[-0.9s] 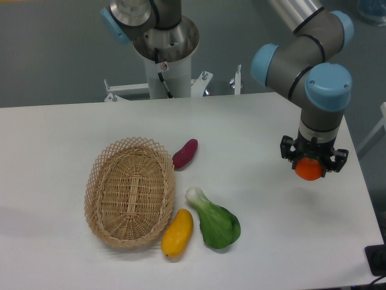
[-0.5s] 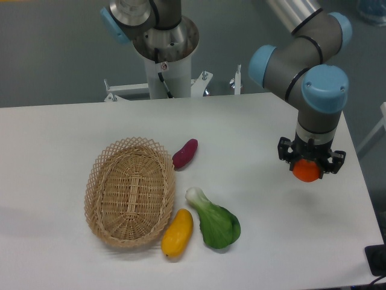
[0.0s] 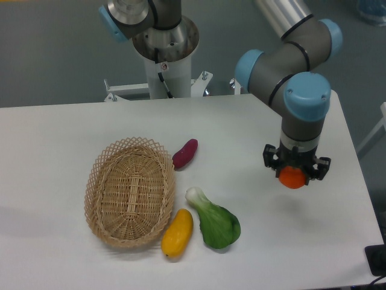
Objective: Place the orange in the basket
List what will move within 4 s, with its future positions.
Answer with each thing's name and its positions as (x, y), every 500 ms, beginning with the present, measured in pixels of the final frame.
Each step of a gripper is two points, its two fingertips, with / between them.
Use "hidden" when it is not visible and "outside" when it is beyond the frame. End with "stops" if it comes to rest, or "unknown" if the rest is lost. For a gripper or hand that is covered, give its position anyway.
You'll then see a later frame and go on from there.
orange: (293, 176) (245, 187) (197, 199) (150, 207) (117, 219) stops
gripper: (300, 181)/(282, 177) (262, 193)/(245, 189) (214, 205)/(198, 200) (153, 211)/(139, 204) (123, 224)/(102, 211) (129, 228)/(100, 214) (222, 212)/(189, 202) (288, 181)/(254, 172) (321, 165)/(287, 154)

